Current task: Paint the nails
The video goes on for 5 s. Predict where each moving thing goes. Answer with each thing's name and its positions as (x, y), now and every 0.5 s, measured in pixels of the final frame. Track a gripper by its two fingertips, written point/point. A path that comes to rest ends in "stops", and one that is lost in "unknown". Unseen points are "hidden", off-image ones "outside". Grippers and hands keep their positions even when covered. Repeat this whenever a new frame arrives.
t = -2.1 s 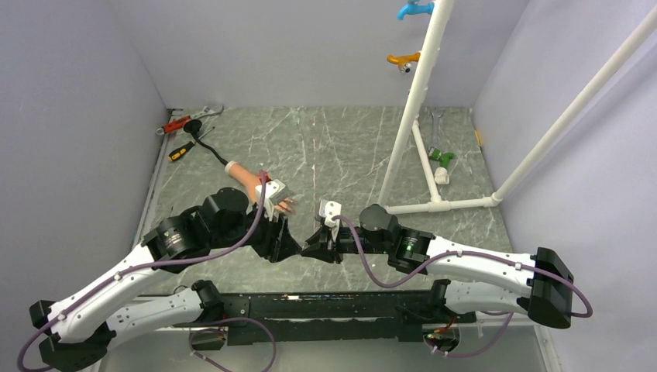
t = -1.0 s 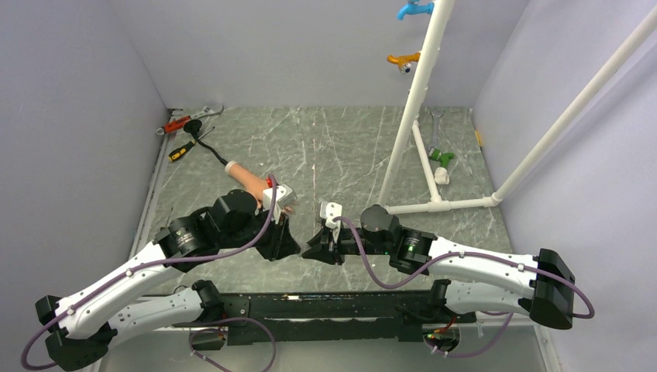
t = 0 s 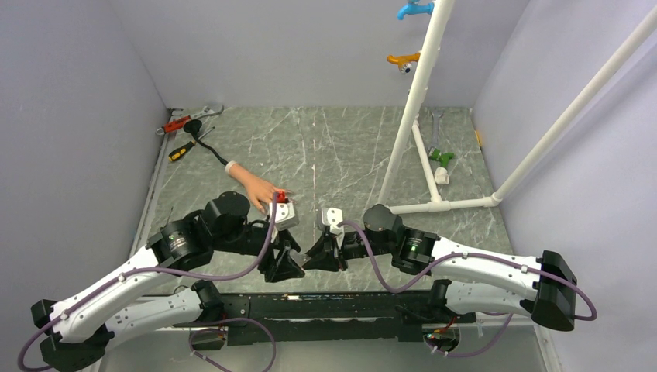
small nail polish bottle: (301, 261) (303, 254) (299, 246) (295, 243) (295, 242) (295, 243) (297, 249) (297, 255) (297, 256) (297, 253) (298, 245)
robot's left gripper: (300, 250)/(304, 273) (296, 228)/(308, 245) (286, 229)/(298, 239) (285, 231)/(294, 236) (287, 234)/(292, 237) (289, 235)/(292, 237) (291, 241)/(293, 245) (293, 250)/(295, 254) (290, 240)/(295, 267) (277, 231)/(288, 252) (284, 231)/(294, 244)
robot's right gripper: (303, 264)/(303, 258) (302, 255)/(303, 249) (297, 245)/(298, 240) (295, 244)/(296, 238) (295, 243)/(296, 238) (295, 244)/(296, 238) (295, 250)/(296, 244) (297, 257)/(297, 251) (296, 259)/(296, 252) (296, 252)/(297, 246) (297, 245)/(298, 239)

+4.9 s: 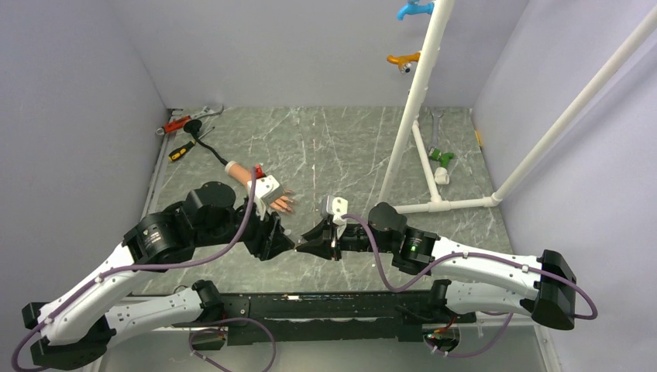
small nail polish bottle: (298, 245) (299, 245) (299, 244) (301, 249) (302, 258) stops
robot's left gripper: (284, 230)/(294, 244) (291, 231)/(299, 241) (296, 235)/(299, 239) (299, 242)/(301, 246) (299, 250)/(300, 255) (298, 243)/(301, 271) (295, 244)/(297, 270) (297, 245)/(299, 264) (300, 250)/(301, 263) (301, 253)/(301, 263) (298, 253)/(299, 269)
robot's right gripper: (297, 245)/(298, 240) (298, 246)/(299, 240) (298, 246)/(299, 240) (301, 251)/(301, 245) (301, 259)/(301, 253) stops

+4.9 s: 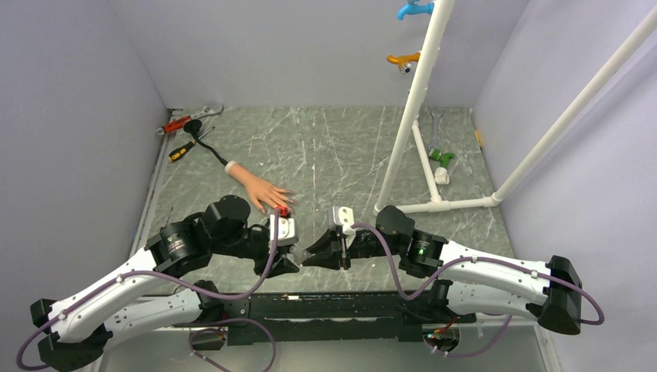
small nail polish bottle: (303, 257) (302, 258) (302, 258) (302, 258) (302, 258) (301, 254) (302, 247) (302, 244) (314, 248) hidden hidden
robot's left gripper: (298, 253)/(299, 269) (299, 253)/(299, 268) (299, 260)/(300, 262) (300, 259)/(300, 263) (299, 257)/(300, 261) (299, 254)/(299, 258) (297, 246)/(298, 250) (297, 242)/(299, 244) (308, 241)/(311, 243) (318, 238)/(321, 239) (311, 232)/(333, 239)
robot's right gripper: (303, 260)/(303, 254) (302, 261)/(301, 255) (302, 262)/(301, 256) (302, 262)/(302, 256) (302, 264)/(302, 251) (303, 264)/(304, 239) (306, 246)/(314, 223) (314, 224)/(330, 204) (341, 204)/(365, 191) (348, 202)/(373, 190) (350, 201)/(375, 190)

